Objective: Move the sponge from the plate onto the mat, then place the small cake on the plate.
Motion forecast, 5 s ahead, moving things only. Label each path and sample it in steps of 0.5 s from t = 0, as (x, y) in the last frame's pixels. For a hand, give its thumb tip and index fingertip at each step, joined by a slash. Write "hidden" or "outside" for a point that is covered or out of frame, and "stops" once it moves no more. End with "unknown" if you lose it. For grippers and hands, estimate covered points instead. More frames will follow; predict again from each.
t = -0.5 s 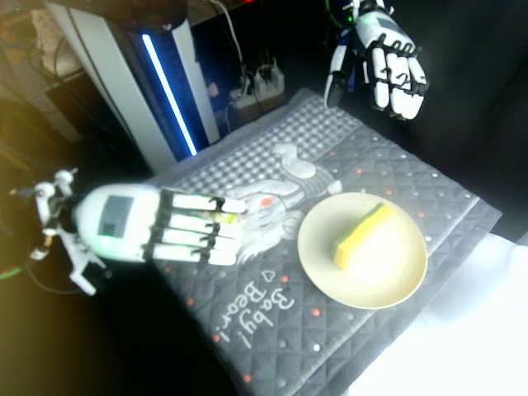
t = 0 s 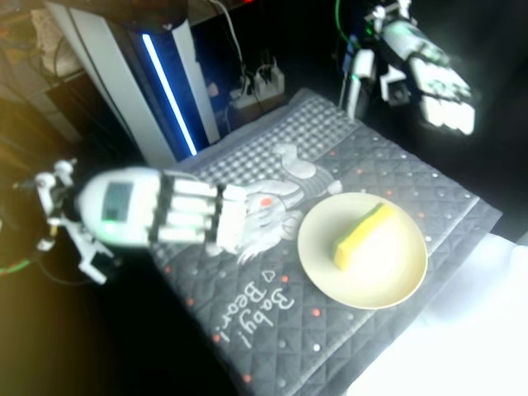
yellow sponge: (365, 237) (365, 237) (365, 237) (357, 220) (343, 192) (329, 163) (327, 158) stops
small green and white cake: hidden hidden (221, 217) (221, 217) (221, 217) (221, 217) (221, 217) (221, 217) hidden hidden (340, 256)
left robot hand: (200, 181)/(245, 194) (203, 183)/(245, 189) (205, 185)/(246, 184) (206, 185)/(246, 182) (206, 184)/(247, 181) (206, 183)/(248, 180) (210, 187)/(252, 182) (215, 199)/(254, 197) (226, 197)/(258, 194) (271, 190)/(306, 181) (345, 202)/(389, 191)
right robot hand: (351, 120)/(435, 125) (355, 163)/(415, 180) (358, 206)/(396, 235) (348, 206)/(377, 240) (331, 178)/(360, 214) (313, 150)/(343, 187) (308, 128)/(348, 162) (303, 120)/(351, 154) (304, 120)/(353, 153) (303, 121)/(349, 155) (301, 123)/(342, 159)

